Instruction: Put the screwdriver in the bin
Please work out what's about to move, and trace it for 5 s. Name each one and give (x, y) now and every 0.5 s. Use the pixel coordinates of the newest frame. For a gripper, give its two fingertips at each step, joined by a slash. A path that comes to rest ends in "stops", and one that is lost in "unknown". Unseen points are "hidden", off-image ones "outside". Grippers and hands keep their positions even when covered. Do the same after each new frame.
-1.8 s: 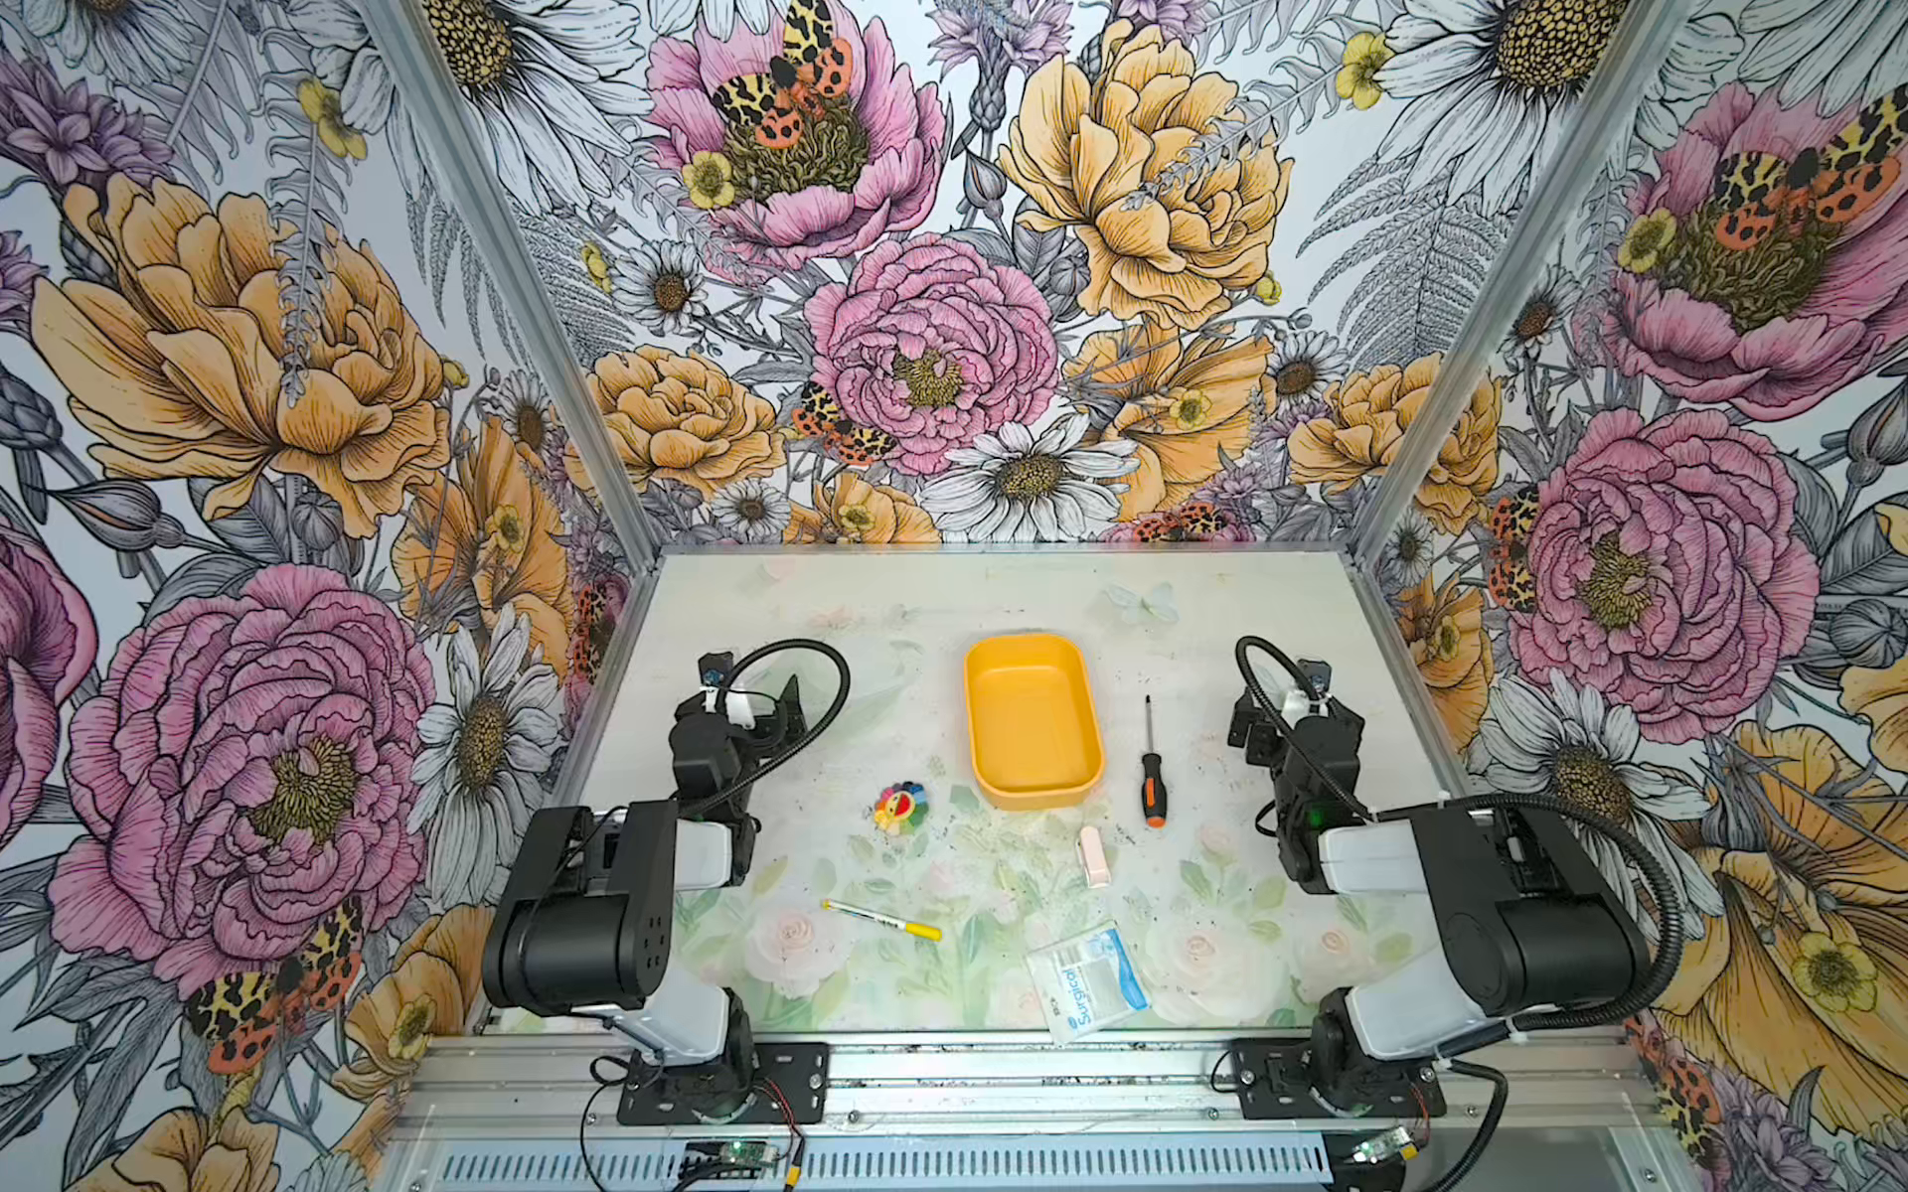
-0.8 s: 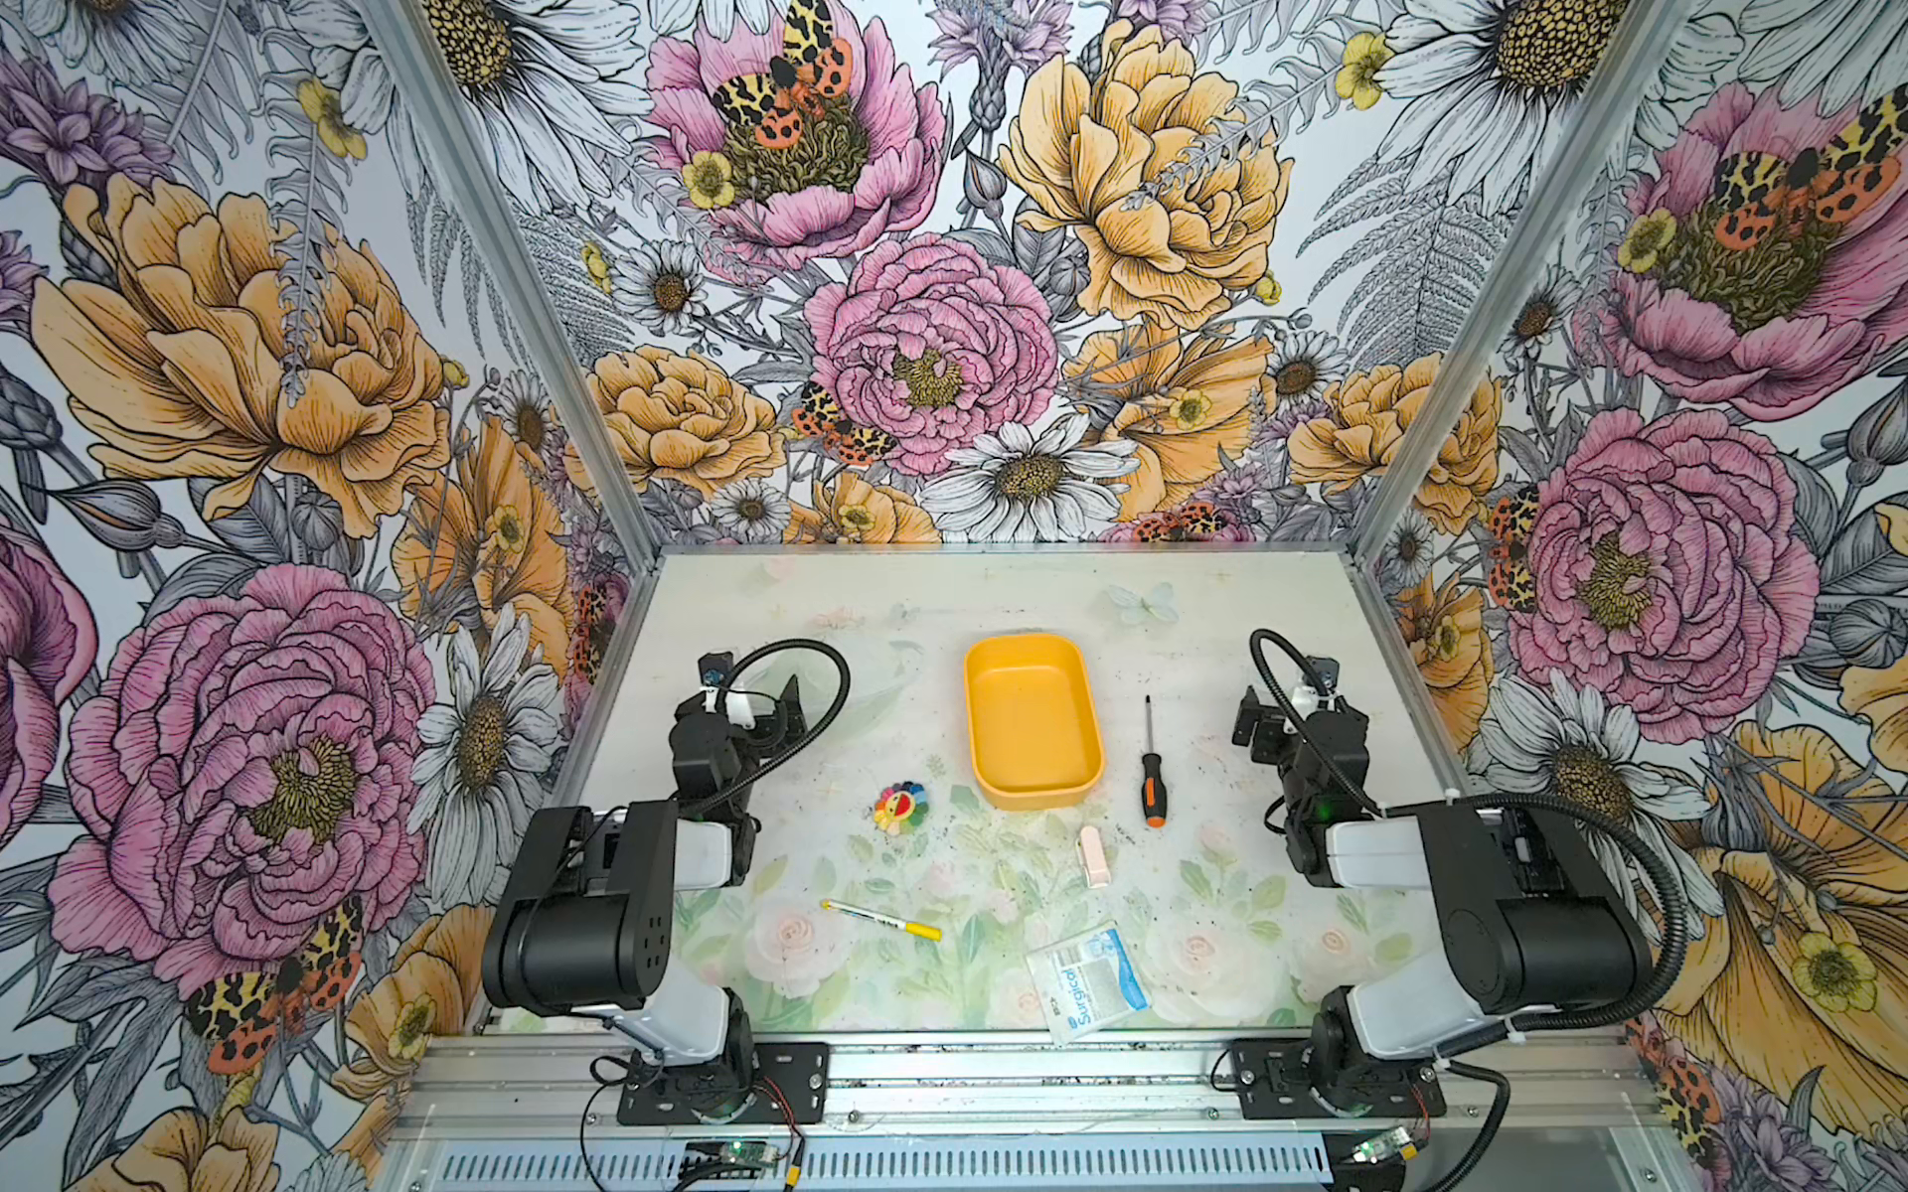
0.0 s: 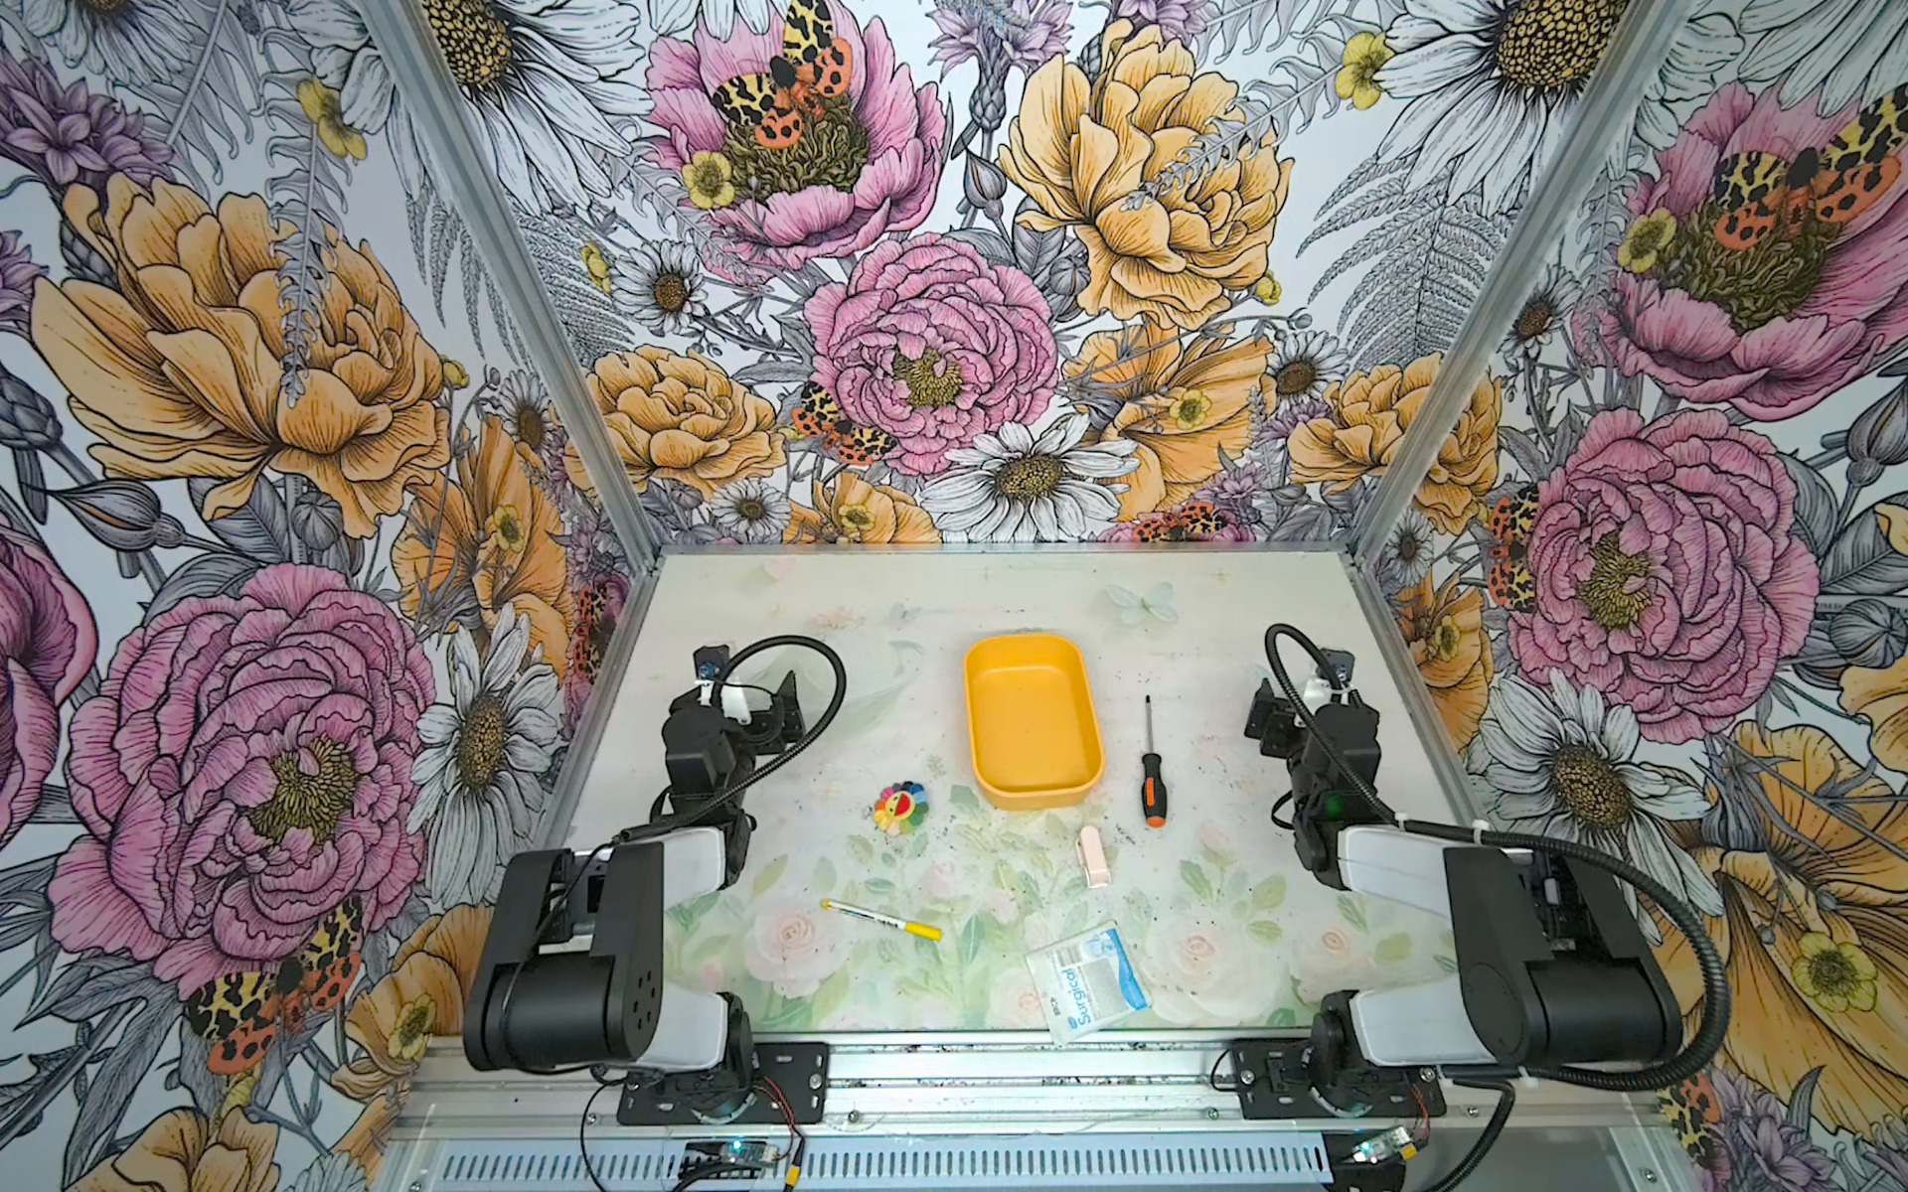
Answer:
black and orange screwdriver: (1151, 769) (1151, 769) (1151, 769) (1151, 769) (1151, 769) (1154, 765) (1133, 654) (1090, 572) (1061, 679) (1049, 702) (1042, 715)
left gripper: (715, 673)/(790, 670) (766, 641)/(835, 647) (813, 674)/(870, 687) (851, 686)/(899, 703) (872, 687)/(916, 704) stops
right gripper: (1264, 679)/(1336, 676) (1204, 641)/(1270, 632) (1148, 744)/(1199, 724) (1129, 781)/(1179, 767) (1132, 792)/(1172, 785) (1141, 792)/(1172, 786) (1117, 687)/(1148, 681) (1068, 610)/(1100, 604) (1035, 710)/(1064, 704) (1026, 732)/(1056, 726) (1022, 744)/(1052, 738)

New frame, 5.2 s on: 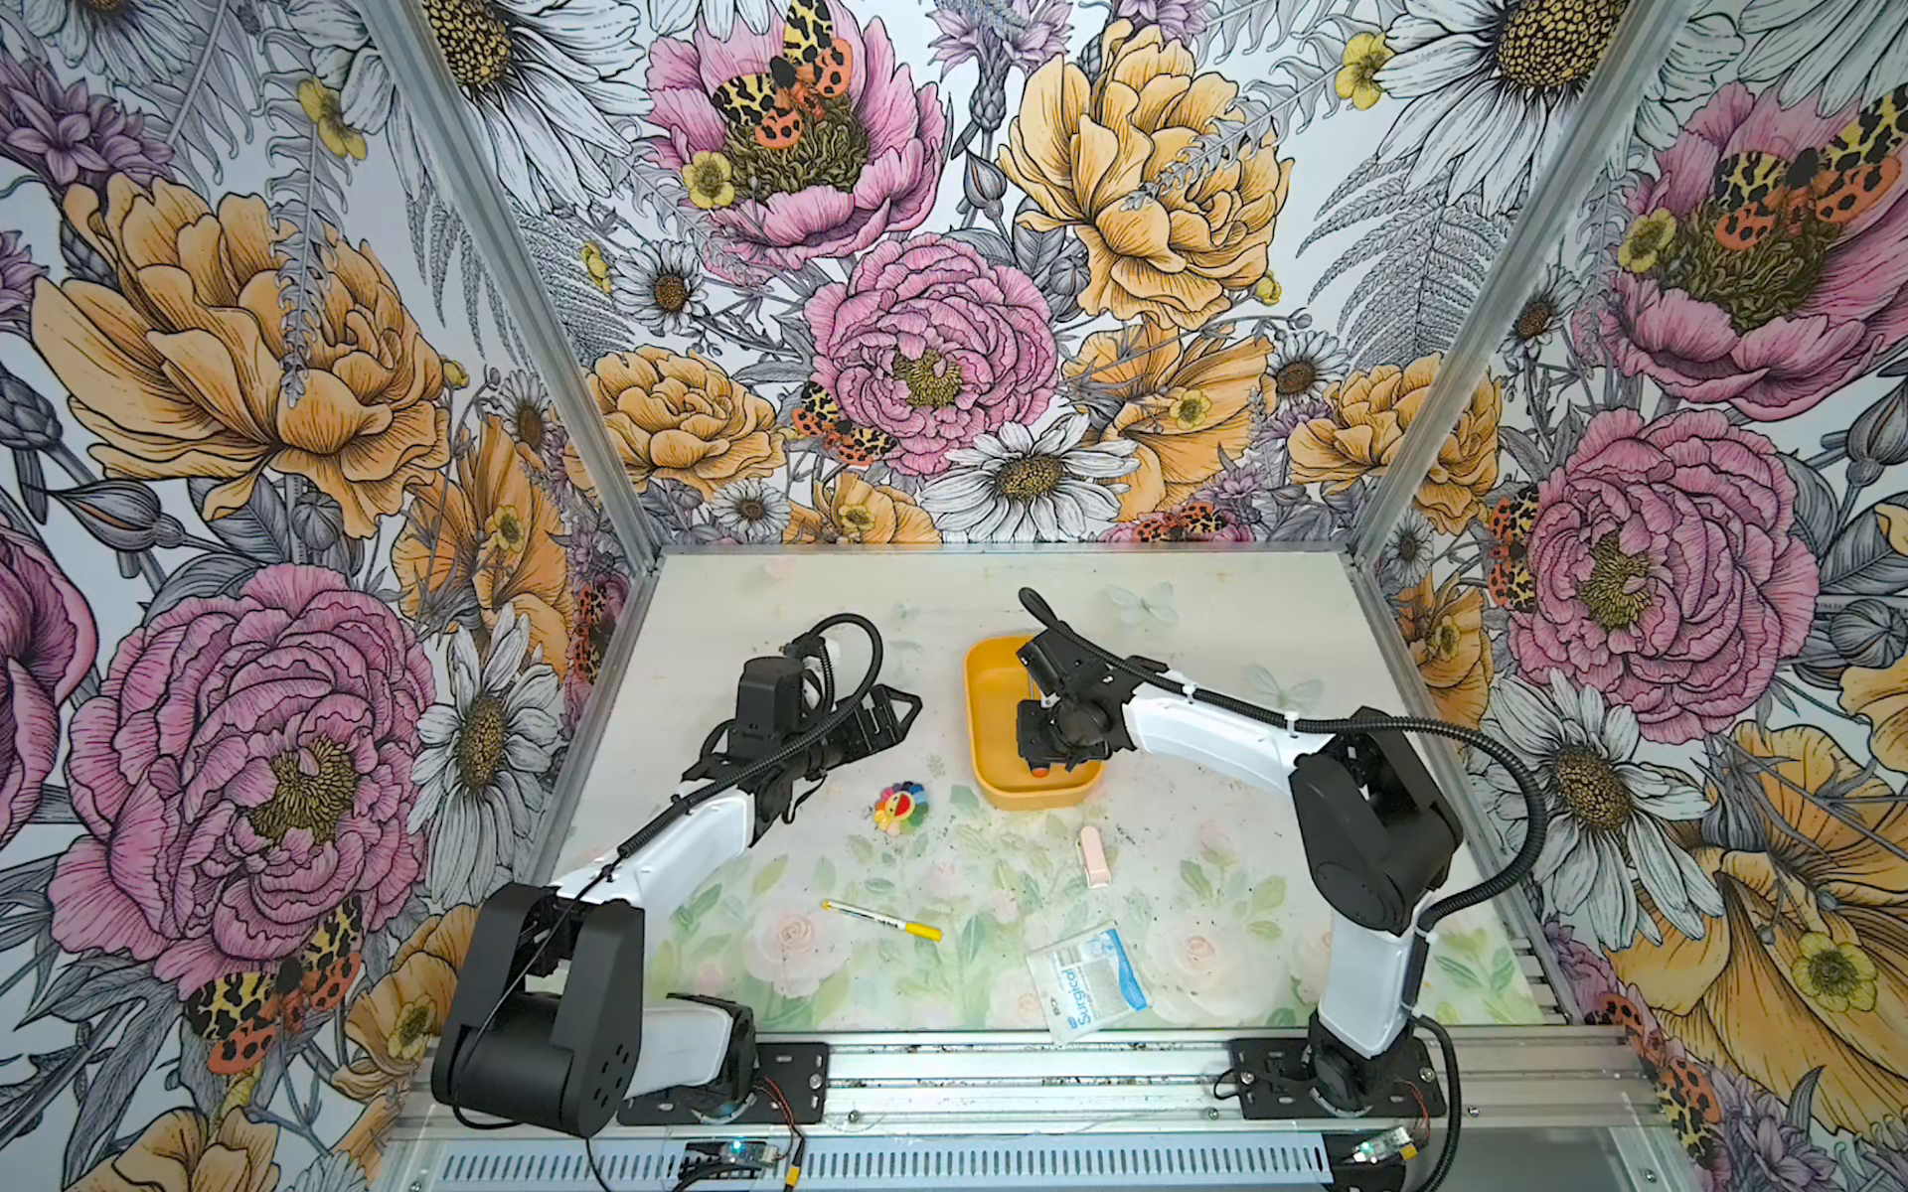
left gripper: (877, 685)/(924, 697) (877, 685)/(924, 700) (877, 685)/(924, 700) (877, 685)/(924, 700) (877, 685)/(924, 700) (879, 685)/(924, 700) (817, 665)/(879, 667) (734, 689)/(809, 685) (701, 703)/(780, 697) (716, 703)/(791, 697) (719, 680)/(793, 677)
right gripper: (1022, 748)/(1052, 742) (1022, 757)/(1052, 751) (1022, 763)/(1053, 758) (1022, 766)/(1057, 760) (1019, 761)/(1063, 755) (1017, 738)/(1070, 729) (1139, 678)/(1200, 664) (1241, 688)/(1313, 683) (1269, 687)/(1343, 686) stops

